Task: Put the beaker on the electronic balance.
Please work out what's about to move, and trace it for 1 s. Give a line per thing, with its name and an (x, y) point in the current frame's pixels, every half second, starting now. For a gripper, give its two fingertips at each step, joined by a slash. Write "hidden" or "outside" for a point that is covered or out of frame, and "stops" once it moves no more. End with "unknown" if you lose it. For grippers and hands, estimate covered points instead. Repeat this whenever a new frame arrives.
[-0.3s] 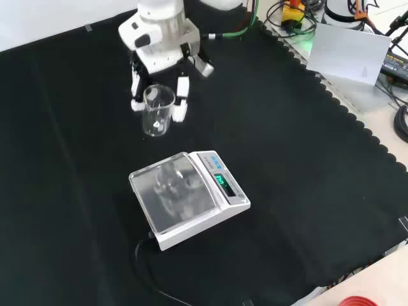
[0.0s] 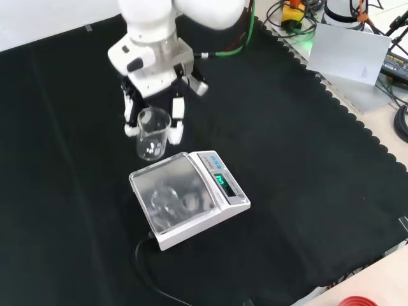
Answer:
clear glass beaker: (153, 134) (167, 170) (182, 175)
white two-finger gripper: (132, 132)/(173, 138) (147, 171)/(187, 172) (163, 176)/(201, 174)

